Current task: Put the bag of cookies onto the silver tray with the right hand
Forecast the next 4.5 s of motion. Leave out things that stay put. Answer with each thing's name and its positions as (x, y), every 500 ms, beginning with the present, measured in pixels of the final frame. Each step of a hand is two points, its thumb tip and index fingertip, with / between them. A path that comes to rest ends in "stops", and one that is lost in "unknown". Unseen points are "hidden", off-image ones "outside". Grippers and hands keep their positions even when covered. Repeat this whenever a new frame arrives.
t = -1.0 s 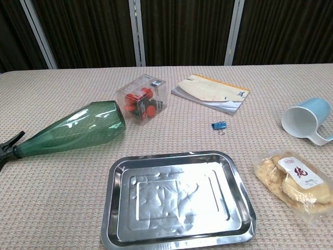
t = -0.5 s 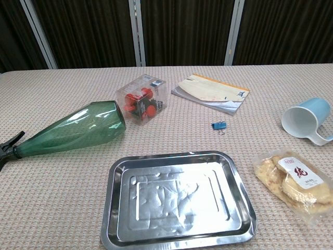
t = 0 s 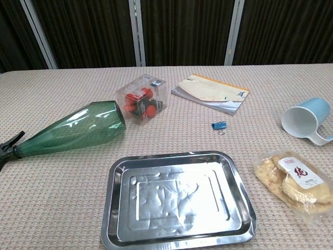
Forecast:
clear bag of cookies: (296, 183) (296, 183) (296, 183) (295, 183) (294, 184) (290, 179) (237, 165) (191, 179) (201, 180) (203, 185)
right robot hand: outside (332, 164)/(325, 95) (331, 190)/(288, 123) (319, 213)/(263, 148) (309, 214)/(256, 160) (289, 199)/(257, 171) (231, 181)/(201, 149) (192, 189)/(153, 144) (234, 159)/(195, 102) (314, 128)/(282, 74)

